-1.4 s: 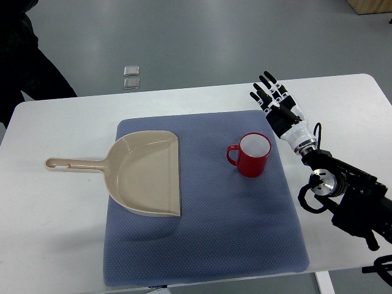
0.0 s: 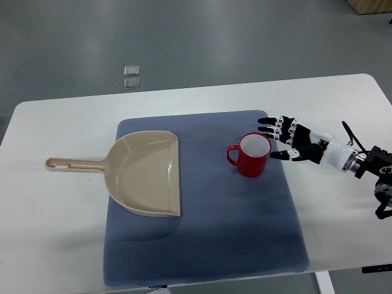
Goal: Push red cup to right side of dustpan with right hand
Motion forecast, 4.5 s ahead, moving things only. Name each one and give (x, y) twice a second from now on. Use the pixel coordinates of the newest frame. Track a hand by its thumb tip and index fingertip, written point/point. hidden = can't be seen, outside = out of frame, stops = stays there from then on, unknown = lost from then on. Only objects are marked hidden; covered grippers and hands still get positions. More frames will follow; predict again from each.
red cup: (252, 155) (252, 155) (252, 155) (250, 156) (242, 158) (226, 162) (210, 167) (195, 171) (194, 171) (198, 168)
right robot hand: (271, 155)/(258, 121) (264, 159)/(254, 125) (257, 164)/(250, 129) (248, 167)/(242, 133) (235, 167)/(231, 135) (218, 171)/(214, 137) (202, 175)/(198, 140) (187, 179)/(183, 144) (188, 177)/(183, 142) (200, 166)/(194, 132)

